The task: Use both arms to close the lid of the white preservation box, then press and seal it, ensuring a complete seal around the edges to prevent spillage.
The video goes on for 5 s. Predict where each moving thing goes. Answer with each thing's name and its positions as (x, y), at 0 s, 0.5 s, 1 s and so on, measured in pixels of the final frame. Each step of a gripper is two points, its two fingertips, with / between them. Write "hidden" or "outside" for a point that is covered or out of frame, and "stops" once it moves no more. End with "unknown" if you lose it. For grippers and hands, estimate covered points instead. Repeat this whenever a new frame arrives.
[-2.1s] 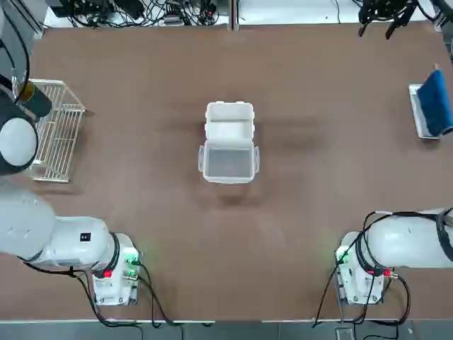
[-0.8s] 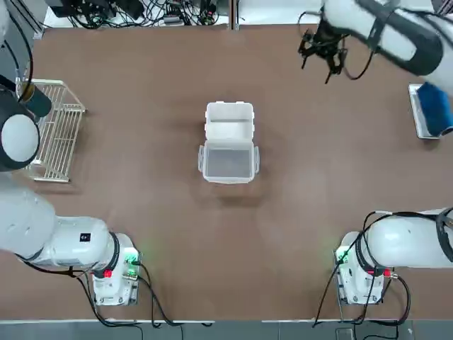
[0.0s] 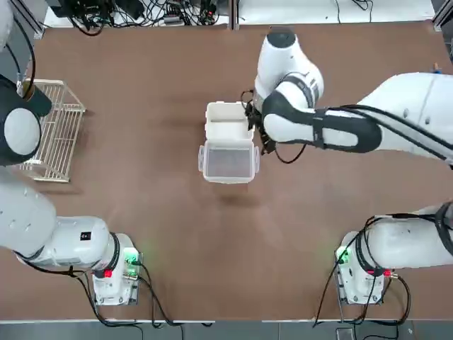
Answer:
translucent white box lid: (229, 162) (229, 162) (229, 162) (229, 162) (229, 162) (229, 161) (229, 161) (229, 161) (229, 161) (228, 158) (228, 151)
right gripper: (249, 130)/(262, 154) (230, 153)/(241, 179) (227, 166)/(236, 192) (224, 167)/(231, 191) (225, 171)/(229, 189) (226, 174)/(228, 185) (226, 177)/(228, 184) (227, 177)/(228, 183) (227, 175)/(227, 179) (226, 167)/(227, 170) (226, 155)/(227, 157)

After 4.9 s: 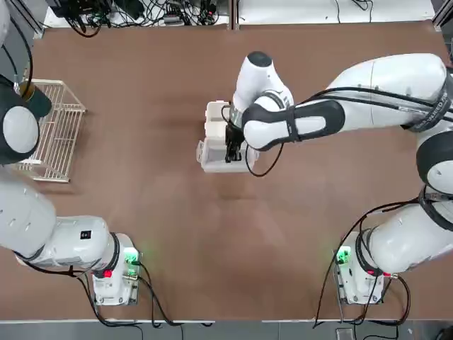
translucent white box lid: (228, 154) (229, 139) (230, 124) (230, 114) stops
left gripper: (110, 28)/(108, 25) (110, 27)/(108, 25) (110, 27)/(108, 25) (109, 30)/(107, 28) (107, 37)/(105, 35) (116, 48)/(114, 46) (140, 67)/(138, 65) (164, 85)/(162, 83) (180, 99)/(178, 97) (193, 111)/(191, 110) (198, 119)/(196, 117)
right gripper: (226, 159)/(226, 162) (229, 135)/(230, 138) (232, 111)/(233, 114) (236, 93)/(237, 95) (241, 82)/(243, 85) (243, 80)/(245, 83) (238, 91)/(240, 94) (233, 103)/(235, 105) (229, 107)/(231, 109) (225, 108)/(227, 110) (222, 111)/(224, 113)

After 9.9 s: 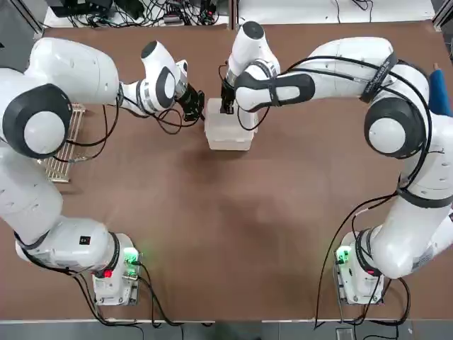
left gripper: (205, 120)/(202, 118) (205, 119)/(203, 118) (206, 119)/(203, 118) (206, 119)/(204, 118) (201, 117)/(199, 116) (202, 111)/(199, 111) (214, 102)/(211, 102) (226, 101)/(223, 100) (238, 109)/(235, 109) (246, 114)/(243, 114) (246, 114)/(243, 113)
right gripper: (220, 111)/(222, 113) (220, 111)/(222, 113) (220, 110)/(222, 112) (220, 110)/(222, 112) (222, 108)/(224, 110) (232, 102)/(234, 104) (251, 91)/(254, 93) (264, 89)/(266, 91) (267, 98)/(269, 101) (266, 106)/(269, 109) (262, 112)/(264, 114)

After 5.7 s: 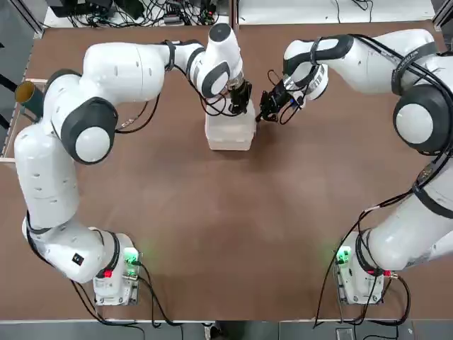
left gripper: (246, 113)/(243, 113) (246, 112)/(243, 112) (246, 111)/(243, 111) (246, 110)/(243, 110) (238, 106)/(235, 106) (230, 102)/(227, 102) (221, 103)/(219, 103) (212, 110)/(209, 109) (207, 114)/(204, 114) (210, 116)/(208, 115) (213, 117)/(211, 116)
right gripper: (256, 119)/(258, 122) (255, 120)/(257, 123) (255, 121)/(257, 124) (255, 122)/(256, 125) (258, 111)/(259, 113) (260, 99)/(263, 102) (258, 89)/(261, 92) (250, 80)/(251, 82) (243, 78)/(245, 80) (237, 87)/(239, 89) (230, 95)/(232, 97)

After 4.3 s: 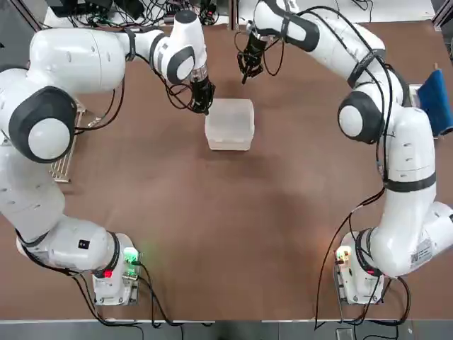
left gripper: (208, 115)/(205, 114) (213, 117)/(211, 116) (213, 117)/(211, 116) (213, 117)/(211, 116) (213, 117)/(211, 116) (213, 116)/(211, 116) (213, 116)/(211, 115) (213, 116)/(211, 115) (213, 115)/(211, 115) (213, 113)/(210, 113) (202, 101)/(200, 100)
right gripper: (242, 82)/(243, 84) (229, 95)/(231, 97) (230, 96)/(232, 98) (231, 97)/(233, 98) (230, 97)/(233, 98) (230, 97)/(232, 98) (230, 97)/(232, 98) (229, 97)/(231, 98) (229, 98)/(231, 99) (229, 98)/(231, 99) (232, 91)/(234, 93)

